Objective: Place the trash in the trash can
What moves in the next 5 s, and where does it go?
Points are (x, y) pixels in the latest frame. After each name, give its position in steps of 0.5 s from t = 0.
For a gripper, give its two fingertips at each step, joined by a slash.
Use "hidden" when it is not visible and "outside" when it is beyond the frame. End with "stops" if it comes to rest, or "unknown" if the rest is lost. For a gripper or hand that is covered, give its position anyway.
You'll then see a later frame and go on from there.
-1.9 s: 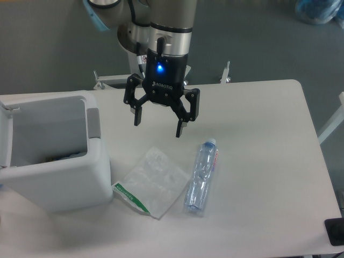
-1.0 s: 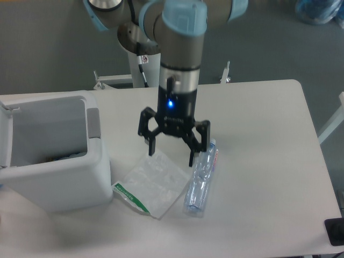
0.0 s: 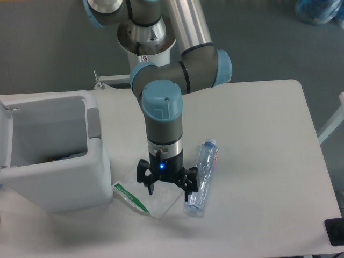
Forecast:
white plastic bag with green label: (153, 183) (153, 183) (153, 183) (153, 183) (153, 183) (153, 183) (149, 188) (152, 184) (158, 161) (161, 137) (136, 111)
gripper: (187, 199)/(154, 195) (186, 188)/(165, 169) (200, 179)/(189, 156) (193, 182)/(186, 158) (186, 183)/(180, 160) (185, 187)/(180, 167) (182, 179)/(181, 176) (184, 177)/(184, 177) (190, 160)/(190, 160) (189, 136)/(189, 136) (162, 120)/(162, 120)

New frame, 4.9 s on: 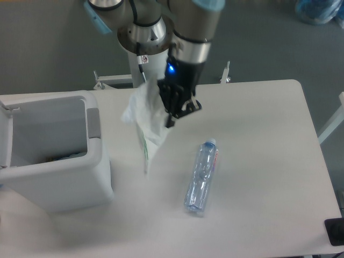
white plastic bag with green label: (146, 118) (101, 88) (64, 91) (36, 94) (37, 99) (38, 106) (42, 119) (45, 131) (52, 149) (55, 156) (55, 156)
gripper: (170, 126)/(170, 126) (126, 105)/(126, 105) (78, 103)/(78, 103) (66, 106)/(66, 106) (70, 108)/(70, 108) (70, 113)/(67, 110) (67, 123)/(55, 104) (68, 105)/(51, 81) (97, 106)/(75, 85) (195, 141)/(159, 127) (218, 184)/(185, 174)

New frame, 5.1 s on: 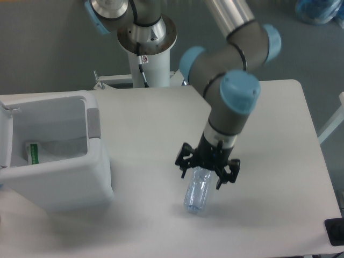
clear plastic bottle: (202, 177) (202, 177) (202, 177) (202, 177) (202, 177) (202, 177) (203, 176) (208, 175) (168, 157) (116, 134) (63, 112)
gripper: (216, 186)/(184, 176) (219, 200)/(190, 192) (214, 203)/(185, 193) (213, 206)/(184, 198) (215, 206)/(187, 198) (210, 208)/(188, 201) (209, 207)/(189, 201) (211, 207)/(192, 201) (206, 206)/(181, 199) (138, 167)/(107, 152) (50, 123)/(22, 103)

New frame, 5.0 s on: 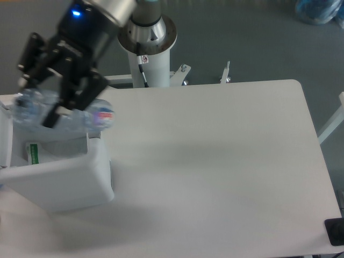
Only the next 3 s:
clear plastic bottle: (63, 112) (44, 116) (34, 125) (58, 148) (61, 151) (64, 154) (66, 156)
gripper: (50, 123)/(22, 103) outside (9, 142)/outside (19, 143)/outside (118, 162)/(76, 141) (164, 157)/(129, 143) (189, 121)/(164, 107)

